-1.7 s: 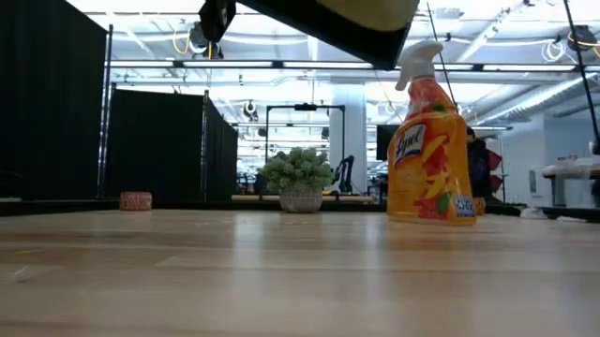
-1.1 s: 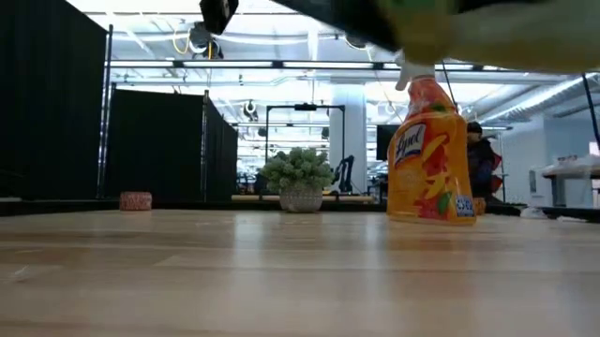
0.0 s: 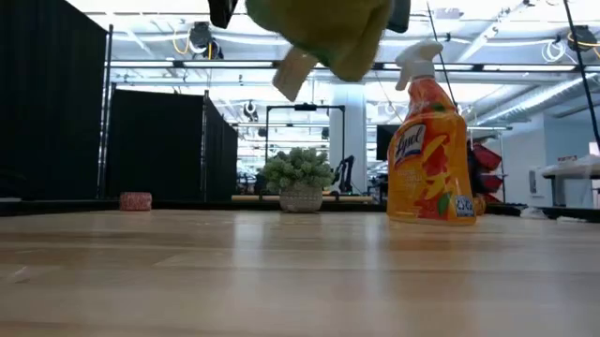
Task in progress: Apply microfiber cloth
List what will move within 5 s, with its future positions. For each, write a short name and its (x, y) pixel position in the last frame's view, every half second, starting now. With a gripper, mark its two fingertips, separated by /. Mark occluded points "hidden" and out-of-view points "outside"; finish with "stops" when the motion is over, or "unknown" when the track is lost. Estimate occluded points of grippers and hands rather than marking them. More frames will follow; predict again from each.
tablet in teal case: (333, 0) (330, 1) (328, 2) (319, 5) (314, 8) (323, 6) (337, 0) hidden (350, 0) (342, 0) (342, 0)
green microfiber cloth: (323, 14) (401, 28) (478, 42) (397, 16) (352, 7) (403, 30) (436, 33) (386, 11) (458, 30) (363, 1) (472, 20)
right gripper: outside outside (417, 11)/(422, 23) outside outside outside (441, 11)/(445, 23) outside outside outside outside

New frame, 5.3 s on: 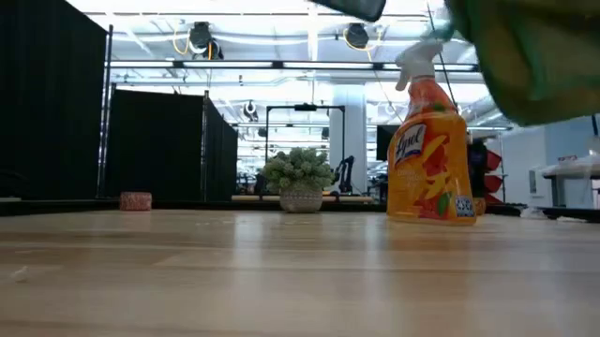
tablet in teal case: (342, 0) (291, 47) (314, 26) (337, 5) (357, 5) (376, 5) (357, 8) (330, 5) (309, 0) hidden (257, 10)
green microfiber cloth: (539, 42) (558, 108) (574, 174) (591, 240) stops
left gripper: outside (258, 19)/(253, 28) outside outside outside outside outside outside (261, 2)/(255, 0) outside outside
right gripper: outside outside outside outside outside outside (419, 22)/(422, 9) (394, 12)/(401, 5) (377, 3)/(387, 0) (410, 7)/(417, 0) outside

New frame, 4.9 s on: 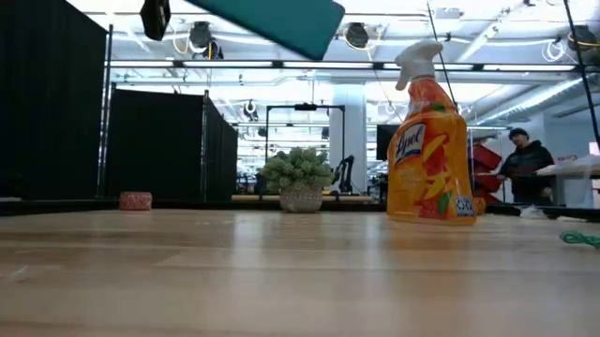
tablet in teal case: (258, 2) (251, 40) (264, 73) (276, 106) (286, 121) (296, 132) (306, 143) (287, 128) (276, 115) (272, 98) (265, 103)
orange Lysol spray bottle: (429, 146) (429, 146) (429, 146) (429, 146) (427, 140) (423, 133) (420, 126) (435, 120) (441, 117) (446, 119) (438, 119)
left gripper: outside (232, 9)/(227, 15) (248, 43)/(243, 48) (265, 77)/(259, 81) (274, 90)/(269, 93) (282, 97)/(277, 100) (290, 103)/(284, 106) (270, 79)/(265, 83) (258, 63)/(252, 68) (254, 49)/(248, 54) (248, 53)/(243, 58)
right gripper: outside outside outside (493, 98)/(511, 100) (484, 113)/(500, 120) (472, 131)/(486, 144) (461, 149)/(472, 168) (462, 135)/(475, 158) (473, 126)/(486, 150) (484, 123)/(492, 147) (459, 108)/(472, 140)

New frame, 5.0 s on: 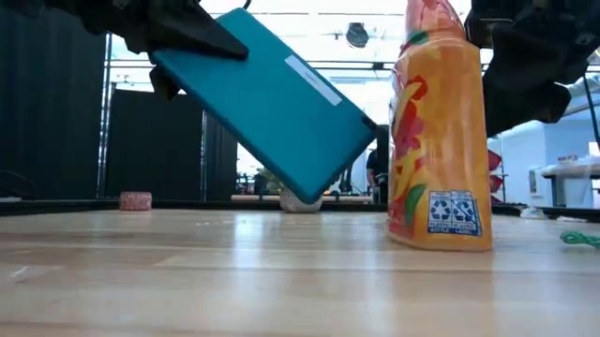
tablet in teal case: (265, 103) (262, 67) (257, 73) (259, 80) (262, 86) (269, 91) (282, 84) (291, 69) (328, 47) (377, 27) (386, 23)
orange Lysol spray bottle: (438, 119) (438, 119) (438, 119) (438, 119) (438, 119) (438, 119) (427, 119) (412, 119) (409, 117) stops
left gripper: (248, 53)/(243, 58) (244, 29)/(238, 35) (242, 37)/(236, 43) (246, 43)/(240, 48) (249, 48)/(244, 52) (257, 53)/(251, 58) (267, 51)/(262, 55) (272, 38)/(267, 44) (312, 26)/(306, 31) (355, 5)/(348, 10) (363, 0)/(356, 6)
right gripper: (459, 108)/(472, 140) (460, 26)/(462, 68) (461, 7)/(464, 73) (464, 9)/(469, 32) (472, 2)/(480, 0) (450, 0)/(452, 37) (427, 7)/(435, 42) (409, 5)/(414, 30) (404, 1)/(408, 21) (403, 0)/(408, 15) (403, 0)/(408, 13)

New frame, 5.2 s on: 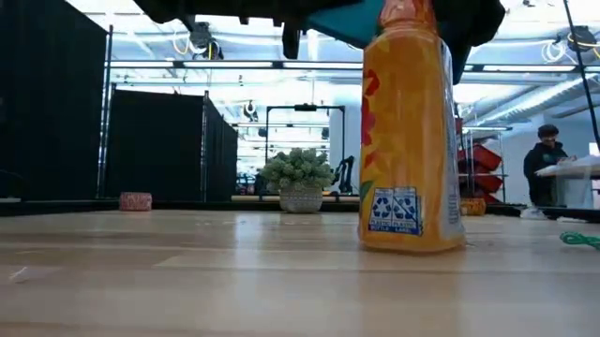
tablet in teal case: (386, 23) (347, 14) (268, 56) (237, 71) (232, 84) (248, 89) (265, 79) (278, 67) (315, 63) (334, 40) (337, 23)
green microfiber cloth: (591, 240) (591, 240) (591, 240) (591, 240) (591, 240) (589, 232) (577, 177) (499, 2) (357, 15) (444, 65) (457, 91)
orange Lysol spray bottle: (410, 112) (439, 115) (445, 118) stops
left gripper: (363, 0)/(356, 6) outside (262, 30)/(255, 34) (229, 29)/(223, 34) (216, 14)/(209, 21) (224, 6)/(217, 13) (235, 1)/(228, 8) outside outside outside outside

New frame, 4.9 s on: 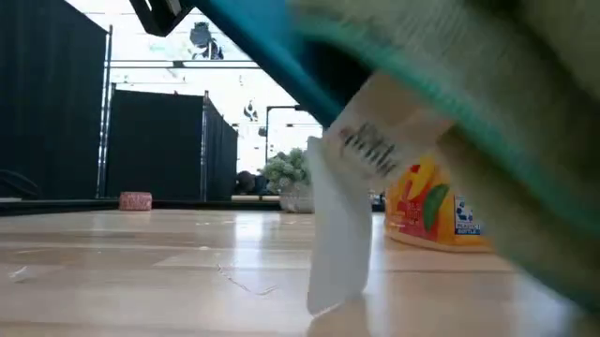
tablet in teal case: (337, 23) hidden hidden (328, 23) (328, 9) (314, 19) (252, 7) (187, 0) hidden (238, 22) (244, 33)
green microfiber cloth: (497, 98) (300, 61) (384, 89) (431, 122) hidden (492, 5) (516, 83) (518, 106) (513, 109) (490, 102) (431, 80)

